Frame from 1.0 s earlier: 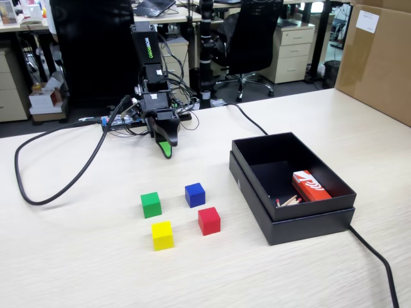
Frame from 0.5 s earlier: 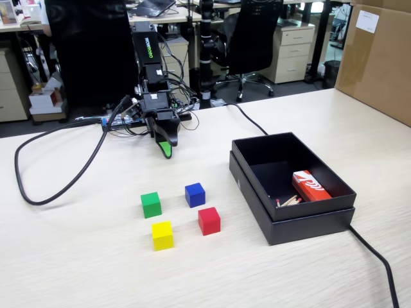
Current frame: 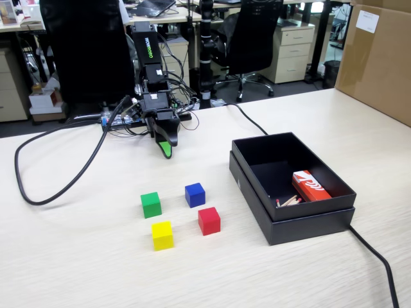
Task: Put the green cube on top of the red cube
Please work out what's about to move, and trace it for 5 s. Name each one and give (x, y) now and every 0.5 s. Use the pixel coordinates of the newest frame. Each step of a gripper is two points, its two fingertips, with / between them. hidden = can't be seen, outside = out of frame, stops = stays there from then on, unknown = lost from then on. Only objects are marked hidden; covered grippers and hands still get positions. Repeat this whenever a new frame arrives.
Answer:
green cube: (151, 205) (151, 205) (151, 205) (151, 205) (151, 205) (151, 205) (151, 205) (151, 205) (163, 193) (183, 173) (203, 154)
black robot gripper: (169, 158)/(175, 145) (169, 158)/(175, 145) (169, 158)/(175, 145) (169, 158)/(175, 145) (168, 157)/(174, 148) (162, 159)/(167, 156) (154, 171)/(158, 172) (151, 190)/(155, 197) (160, 189)/(165, 197) (178, 177)/(184, 181) (196, 164)/(204, 166)

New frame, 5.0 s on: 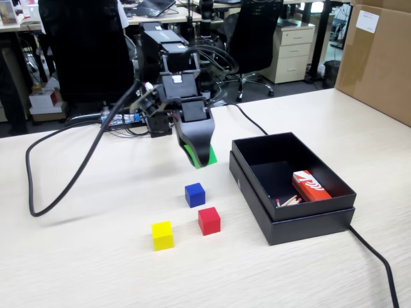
green cube: (203, 154) (208, 192) (213, 206) stops
black robot gripper: (196, 164)/(204, 166) (203, 198)/(207, 206) (205, 206)/(212, 213) (204, 201)/(213, 206) (197, 175)/(204, 171) (180, 147)/(186, 139) (169, 151)/(174, 150) (170, 159)/(174, 146) stops

